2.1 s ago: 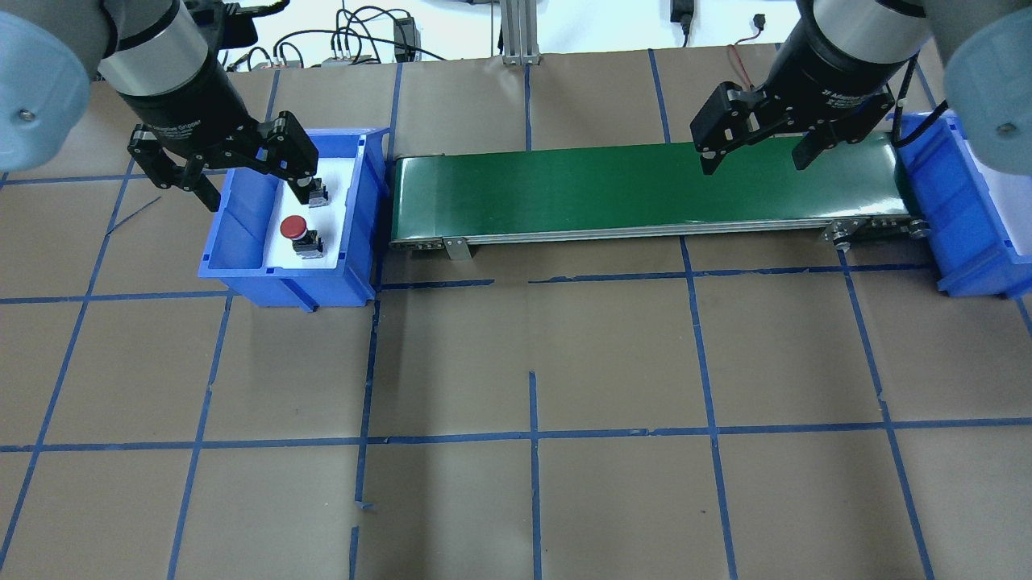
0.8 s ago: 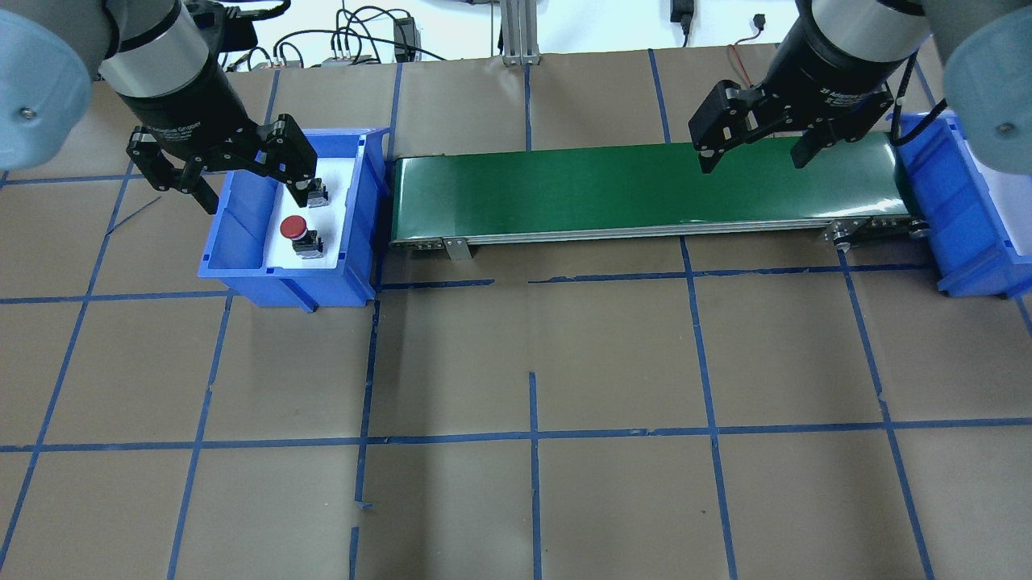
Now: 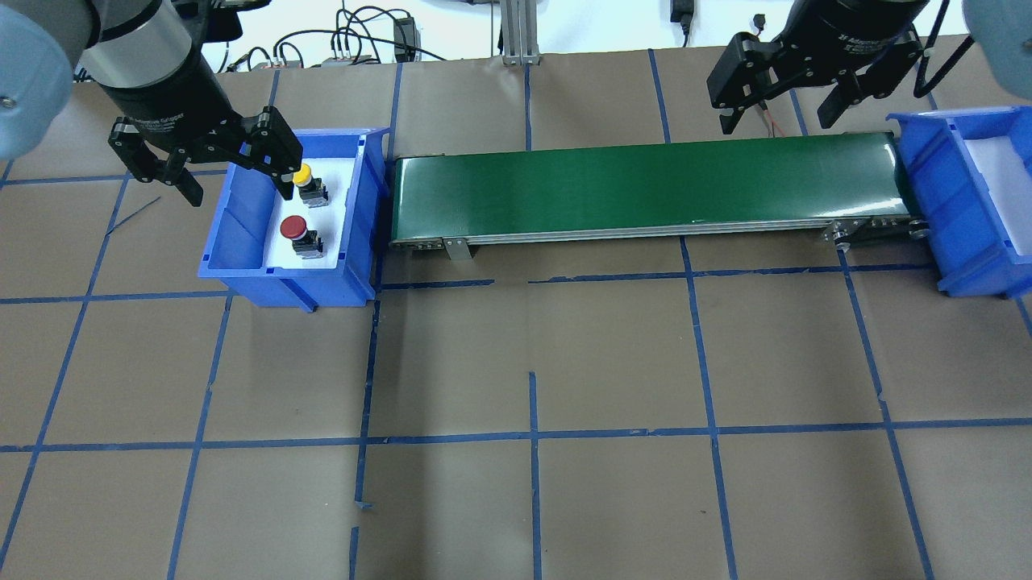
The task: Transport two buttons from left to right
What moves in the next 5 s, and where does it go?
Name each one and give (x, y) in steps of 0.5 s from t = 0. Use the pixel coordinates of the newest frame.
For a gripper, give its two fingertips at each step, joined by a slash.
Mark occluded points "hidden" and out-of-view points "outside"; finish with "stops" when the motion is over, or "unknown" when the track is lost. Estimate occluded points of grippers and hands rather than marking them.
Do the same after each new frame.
robot's left gripper: (206, 200)/(289, 193) (252, 192)/(323, 185) (266, 197)/(330, 191) (267, 198)/(331, 192) (270, 196)/(333, 190) (274, 192)/(336, 187) (262, 192)/(321, 188) (263, 207)/(321, 203) (271, 217)/(327, 214) (279, 228)/(331, 225) (293, 229)/(320, 227)

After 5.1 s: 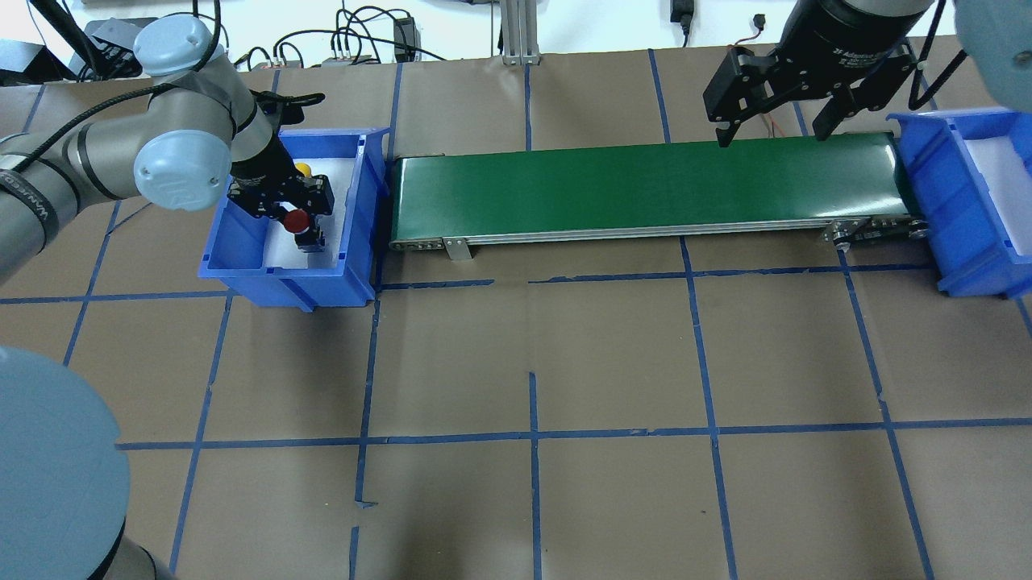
red push button: (303, 230) (285, 203) (308, 167) (364, 159) (426, 162) (433, 172) (433, 178) (437, 182) (447, 181) (456, 180) (463, 180)
robot's left gripper: (295, 227)/(317, 225) (277, 201)/(300, 200) (289, 160)/(313, 157) (354, 148)/(378, 146) (415, 156)/(439, 155) (423, 166)/(446, 165) (420, 167)/(449, 166) (396, 148)/(455, 146) (313, 128)/(375, 127) (263, 140)/(323, 141) (281, 175)/(335, 171)
robot's right gripper: (724, 139)/(813, 133) (724, 139)/(813, 134) (724, 140)/(813, 134) (724, 140)/(813, 135) (724, 141)/(813, 136) (725, 142)/(814, 136) (725, 143)/(813, 138) (724, 150)/(812, 145) (730, 151)/(817, 147) (732, 153)/(820, 149) (736, 159)/(824, 154)

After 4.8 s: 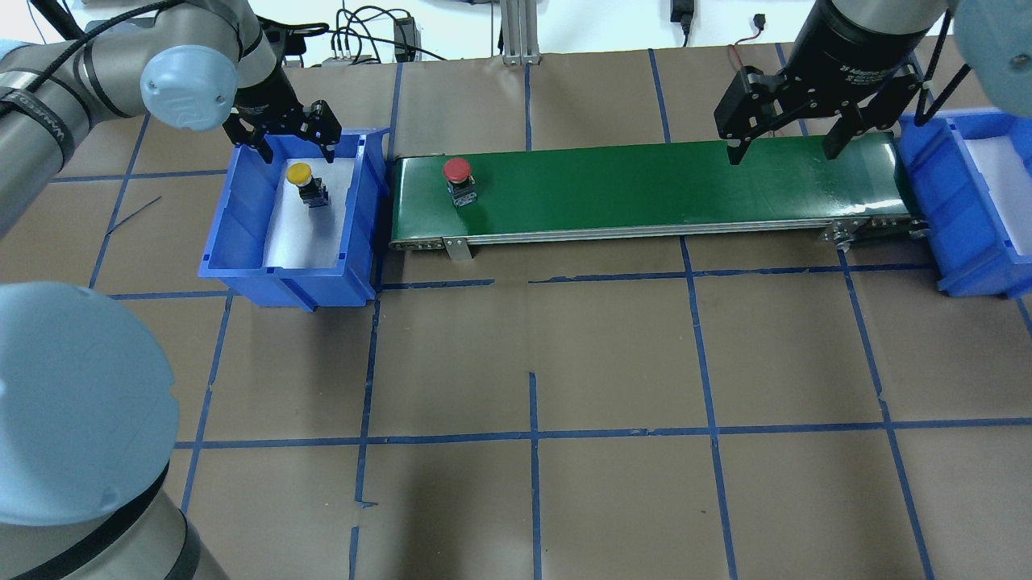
red push button: (460, 180) (469, 180) (478, 180) (487, 179) (496, 179) (505, 179) (514, 179) (523, 178) (532, 177) (541, 177) (550, 177)
yellow push button: (306, 184) (306, 184) (306, 184) (303, 177) (298, 152) (336, 139) (404, 156) (421, 173) (435, 183) (447, 183) (459, 182)
robot's left gripper: (273, 160)/(329, 159) (280, 183)/(333, 179) (280, 184)/(328, 179) (292, 179)/(315, 176) (287, 152)/(311, 147) (330, 138)/(356, 129) (395, 158)/(421, 149) (417, 180)/(441, 173) (418, 186)/(448, 177) (393, 173)/(452, 155) (339, 159)/(408, 148)

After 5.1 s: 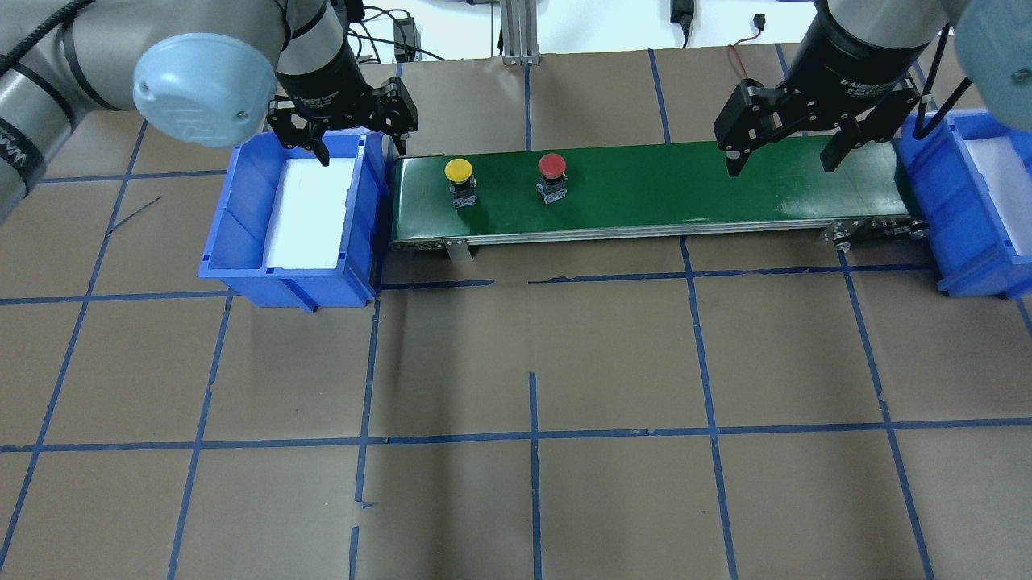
red push button: (552, 177) (561, 177) (569, 177) (579, 176) (587, 176) (596, 176) (604, 176) (612, 174) (621, 174) (629, 174) (637, 174)
yellow push button: (461, 182) (470, 180) (478, 180) (487, 180) (495, 180) (504, 179) (512, 179) (520, 179) (529, 178) (538, 178) (547, 177)
robot's left gripper: (329, 161)/(399, 150) (254, 174)/(333, 161) (238, 184)/(320, 177) (237, 190)/(318, 183) (230, 186)/(311, 179) stops

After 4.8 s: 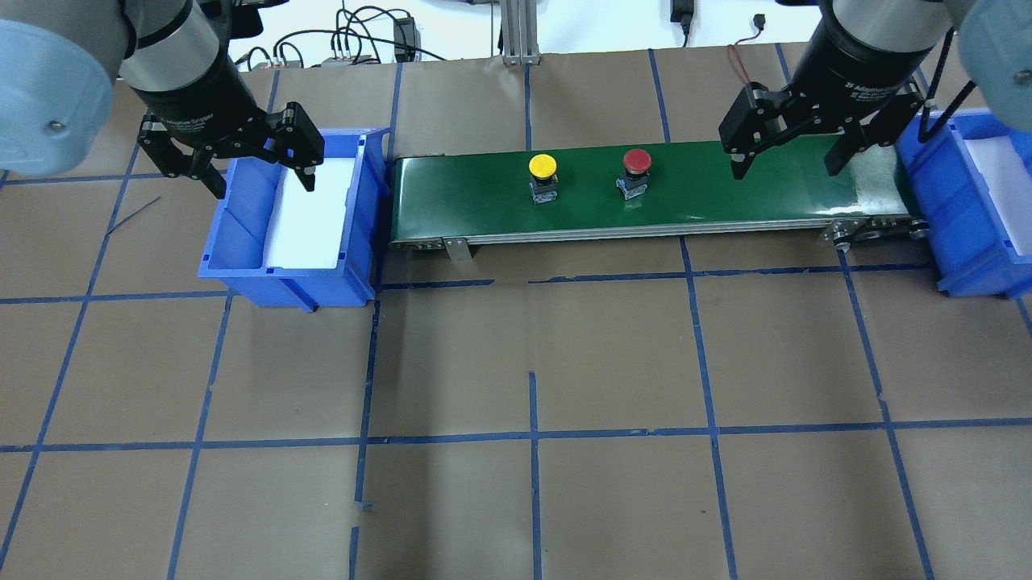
red push button: (634, 174) (642, 173) (650, 173) (660, 172) (668, 171) (676, 171) (685, 171) (694, 171) (703, 169) (712, 169) (722, 168)
yellow push button: (543, 177) (552, 177) (560, 177) (568, 176) (576, 176) (585, 176) (593, 176) (601, 174) (612, 174) (622, 173) (631, 173)
robot's right gripper: (739, 172)/(826, 169) (739, 171)/(826, 168) (739, 171)/(826, 168) (739, 171)/(826, 168) (744, 168)/(831, 165) (739, 181)/(825, 176) (733, 198)/(816, 191) (740, 190)/(811, 165) (819, 179)/(881, 150) (875, 182)/(917, 144) (866, 187)/(887, 140)

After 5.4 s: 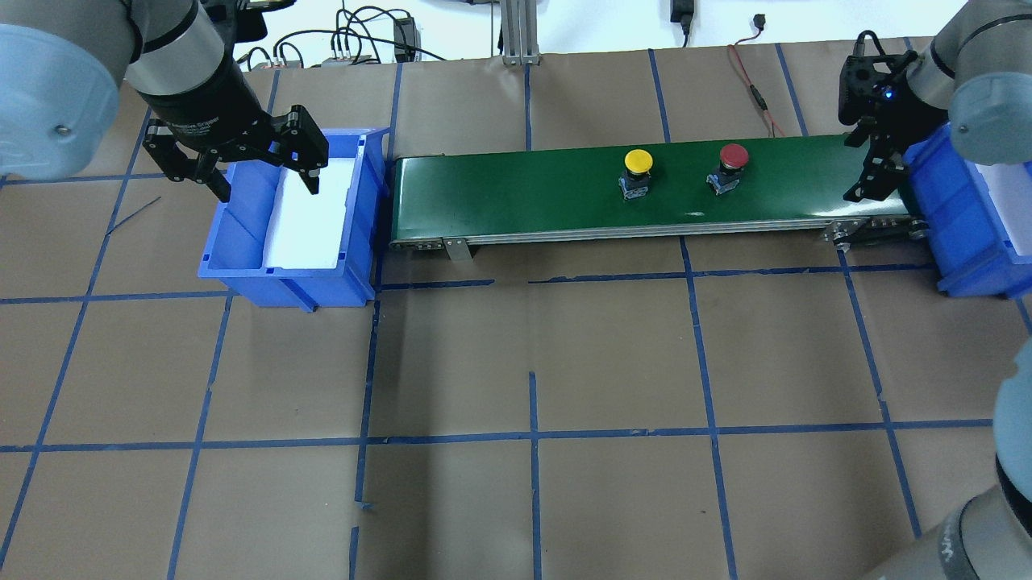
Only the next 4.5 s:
red push button: (729, 168) (737, 167) (746, 166) (755, 166) (763, 166) (771, 166) (779, 166) (786, 166) (794, 166) (801, 166)
yellow push button: (637, 172) (646, 172) (654, 171) (663, 171) (670, 171) (678, 171) (686, 170) (694, 169) (702, 169) (711, 169)
robot's right gripper: (853, 194)/(856, 144) (849, 196)/(843, 144) (849, 197)/(842, 146) (841, 195)/(834, 143) (832, 198)/(821, 148) (831, 198)/(813, 148) (831, 189)/(806, 142) (825, 180)/(795, 133) (818, 179)/(787, 135) (813, 184)/(785, 144)

